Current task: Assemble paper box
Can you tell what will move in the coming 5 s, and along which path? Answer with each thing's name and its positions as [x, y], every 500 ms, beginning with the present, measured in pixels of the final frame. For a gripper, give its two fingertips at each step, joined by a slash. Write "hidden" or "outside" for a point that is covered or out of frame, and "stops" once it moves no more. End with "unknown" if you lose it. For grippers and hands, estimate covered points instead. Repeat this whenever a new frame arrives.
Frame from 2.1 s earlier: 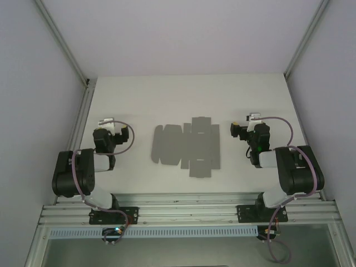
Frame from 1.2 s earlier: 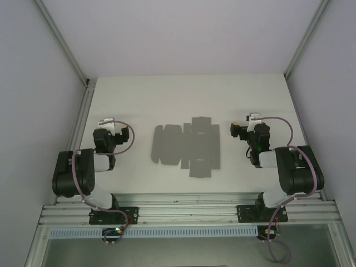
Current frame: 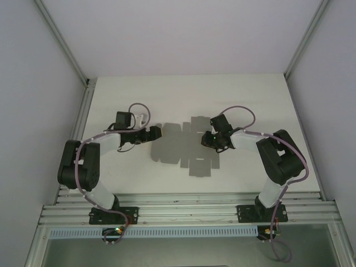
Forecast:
grey cardboard box blank: [187, 146] [188, 133] [188, 120] [188, 113] [189, 117] [187, 125] [184, 134] [181, 143] [179, 144] [179, 145] [177, 143]
robot's left gripper: [150, 135]/[162, 132] [163, 136]/[164, 135] [162, 119]/[162, 119] [158, 113]/[158, 113] [146, 119]/[154, 120] [124, 111]/[143, 108] [158, 108]/[171, 104] [169, 116]/[180, 112] [165, 117]/[177, 113] [176, 117]/[186, 112] [181, 112]/[186, 106]
robot's right gripper: [203, 141]/[206, 142] [200, 139]/[204, 140] [218, 118]/[232, 119] [219, 124]/[224, 122] [221, 122]/[221, 122] [206, 125]/[206, 125] [195, 122]/[195, 122] [193, 122]/[193, 122] [193, 121]/[193, 121] [195, 122]/[195, 122] [195, 126]/[195, 126]

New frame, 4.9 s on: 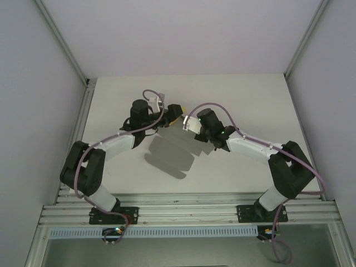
grey cardboard box blank: [177, 145] [174, 138] [173, 135] [173, 129] [174, 131] [176, 133] [177, 134] [175, 134] [174, 133] stops
robot's left gripper: [180, 114]/[186, 108] [181, 110]/[184, 105] [149, 116]/[158, 113] [147, 125]/[153, 124] [147, 121]/[152, 122] [161, 124]/[161, 124] [169, 124]/[170, 124] [157, 119]/[171, 125] [123, 119]/[140, 116] [150, 123]/[161, 124] [159, 122]/[164, 123]
robot's right gripper: [196, 125]/[196, 125] [196, 125]/[196, 124] [198, 118]/[198, 118] [197, 113]/[197, 112] [195, 117]/[195, 117] [196, 117]/[196, 117] [196, 122]/[196, 122] [195, 119]/[195, 119] stops

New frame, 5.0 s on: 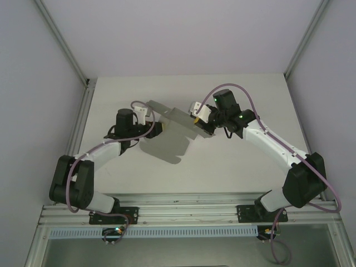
grey cardboard box blank: [174, 131] [174, 132] [175, 135] [176, 140] [176, 142] [175, 144] [175, 144] [175, 142] [175, 142] [177, 144] [178, 145]
robot's left gripper: [159, 123]/[164, 123] [157, 124]/[163, 125] [161, 136]/[161, 137] [163, 143]/[163, 143] [165, 145]/[165, 144] [150, 145]/[163, 140] [116, 138]/[134, 130] [118, 126]/[135, 118] [126, 120]/[138, 116] [151, 134]/[156, 133] [157, 134]/[163, 135]
robot's right gripper: [194, 120]/[194, 120] [194, 118]/[194, 118] [193, 116]/[193, 116] [189, 116]/[189, 116] [183, 124]/[183, 124] [181, 126]/[181, 126] [181, 126]/[181, 126] [180, 123]/[180, 123] stops

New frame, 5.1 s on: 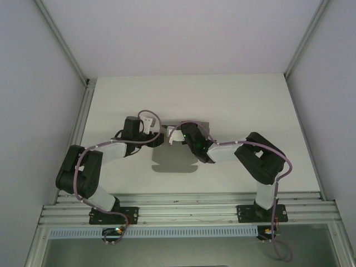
grey cardboard box blank: [178, 145] [179, 149] [180, 147] [182, 150] [184, 148] [186, 142] [189, 136] [191, 135] [192, 135] [188, 137] [185, 138]
robot's left gripper: [156, 133]/[164, 135] [157, 135]/[165, 138] [157, 136]/[166, 139] [161, 135]/[171, 139] [168, 135]/[173, 138] [168, 133]/[171, 135] [167, 132]/[169, 133] [168, 133]/[169, 133] [169, 133]/[170, 133] [169, 131]/[174, 134] [165, 130]/[173, 135]
robot's right gripper: [182, 123]/[182, 123] [184, 125]/[184, 125] [184, 124]/[184, 124] [187, 128]/[187, 127] [189, 128]/[189, 128] [190, 129]/[190, 128] [199, 126]/[200, 123] [198, 118]/[201, 107] [194, 110]/[194, 109] [195, 114]/[195, 114] [195, 118]/[195, 118]

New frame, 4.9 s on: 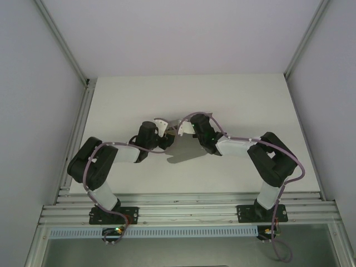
grey cardboard box blank: [185, 137] [184, 138] [182, 139] [181, 139] [179, 138] [178, 138] [177, 138] [177, 138] [177, 137] stops
robot's left gripper: [165, 129]/[173, 133] [158, 132]/[167, 136] [159, 130]/[169, 134] [163, 126]/[165, 127] [162, 123]/[162, 123] [155, 125]/[163, 125] [152, 127]/[164, 128] [157, 125]/[166, 127] [160, 119]/[161, 119] stops
robot's right gripper: [195, 117]/[195, 117] [193, 118]/[193, 117] [192, 119]/[192, 119] [193, 119]/[193, 119] [192, 120]/[192, 120] [190, 120]/[190, 120] stops

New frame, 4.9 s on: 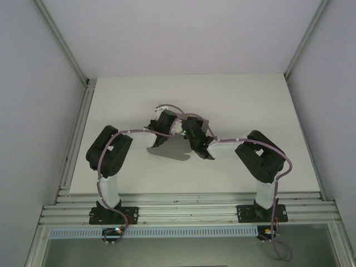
robot's left gripper: [160, 118]/[161, 118] [147, 125]/[160, 125] [147, 125]/[163, 125] [159, 120]/[160, 120] [157, 118]/[158, 118] [154, 115]/[155, 115] [157, 119]/[157, 119] [162, 119]/[162, 119] [161, 119]/[161, 119] [156, 117]/[156, 117] [159, 116]/[159, 116]
robot's right gripper: [189, 118]/[189, 118] [187, 121]/[187, 121] [187, 121]/[187, 120] [187, 120]/[187, 120] [187, 122]/[197, 105] [202, 113]/[221, 99] [194, 122]/[210, 107] [183, 120]/[201, 107] [181, 116]/[200, 105] [209, 131]/[231, 123] [207, 131]/[227, 126]

